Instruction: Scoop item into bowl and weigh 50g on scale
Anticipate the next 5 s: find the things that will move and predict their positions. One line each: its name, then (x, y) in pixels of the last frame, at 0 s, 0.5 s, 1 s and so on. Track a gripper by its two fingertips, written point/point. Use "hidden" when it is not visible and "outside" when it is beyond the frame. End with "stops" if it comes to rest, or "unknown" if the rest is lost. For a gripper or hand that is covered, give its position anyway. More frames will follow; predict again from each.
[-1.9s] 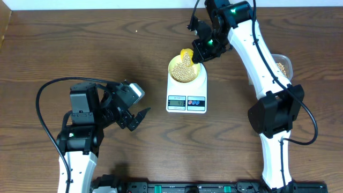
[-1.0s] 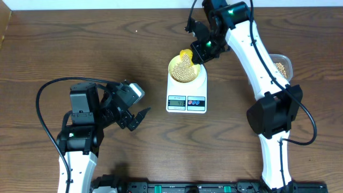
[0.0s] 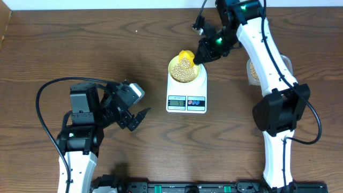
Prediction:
yellow measuring scoop: (192, 57) (195, 57) (220, 49) (245, 40) (279, 48) (286, 55) (282, 57) (279, 58) (252, 44) (207, 47) (186, 51)
robot's right gripper: (196, 61)/(196, 61) (198, 60)/(198, 60) (204, 54)/(204, 54) (255, 43)/(255, 43) (288, 52)/(288, 52) (290, 59)/(290, 59) (283, 62)/(283, 62) (278, 59)/(278, 59) (252, 47)/(252, 47) (197, 49)/(197, 49) (188, 56)/(188, 56)

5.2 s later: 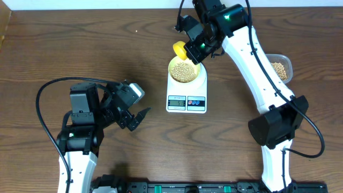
yellow measuring scoop: (185, 51) (185, 57) (187, 60) (188, 62) (186, 63) (186, 65) (185, 65) (183, 67) (182, 68) (183, 67) (188, 64)
robot's right gripper: (189, 56)/(189, 56) (188, 61)/(188, 61) (192, 64)/(192, 64) (192, 65)/(192, 65) (190, 68)/(190, 68) (190, 69)/(190, 69) (189, 70)/(189, 70) (188, 71)/(188, 71) (185, 73)/(185, 73) (187, 72)/(187, 72) (191, 68)/(191, 68)

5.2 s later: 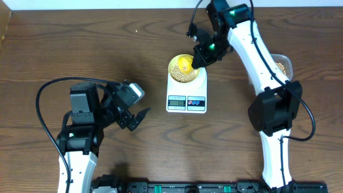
yellow measuring scoop: (190, 63) (201, 53) (222, 47) (251, 47) (278, 53) (291, 57) (288, 57) (278, 53) (267, 54) (262, 62) (265, 68)
robot's right gripper: (194, 66)/(194, 66) (204, 56)/(204, 56) (227, 47)/(227, 47) (257, 49)/(257, 49) (282, 58)/(282, 58) (293, 61)/(293, 61) (290, 58)/(290, 58) (280, 53)/(280, 53) (266, 56)/(266, 56) (265, 63)/(265, 63) (265, 69)/(265, 69)

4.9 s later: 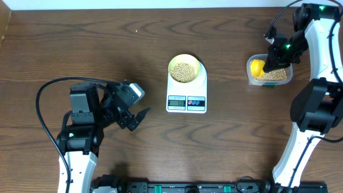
yellow measuring scoop: (263, 68) (271, 68) (275, 64) (278, 63) (281, 66) (281, 71) (281, 72) stops
robot's right gripper: (264, 70)/(264, 70) (276, 71)/(276, 71) (278, 66)/(278, 66) (281, 66)/(281, 66) (283, 68)/(284, 68) (283, 74)/(285, 76) (288, 70)/(301, 83) (303, 67)/(320, 82) (317, 39)/(339, 52) (279, 26)/(305, 30) (251, 28)/(279, 27)

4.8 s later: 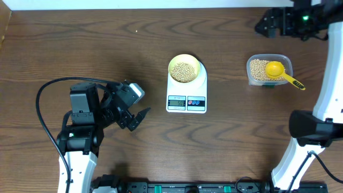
robot's right gripper: (255, 29)/(281, 29) (256, 28)/(284, 26) (259, 23)/(288, 18) (257, 26)/(285, 22) (270, 27)/(304, 23) (276, 18)/(314, 7) (273, 29)/(311, 17) (262, 72)/(299, 62) (252, 102)/(284, 95) (251, 111)/(282, 104) (251, 110)/(283, 104)

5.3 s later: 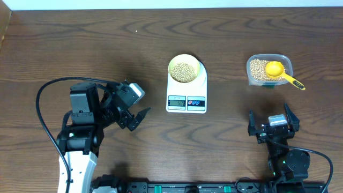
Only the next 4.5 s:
robot's left gripper: (130, 86)/(149, 108) (130, 86)/(149, 108) (130, 86)/(149, 108) (130, 86)/(149, 108) (120, 80)/(143, 100) (97, 89)/(128, 95) (98, 104)/(128, 107) (98, 107)/(127, 110) stops

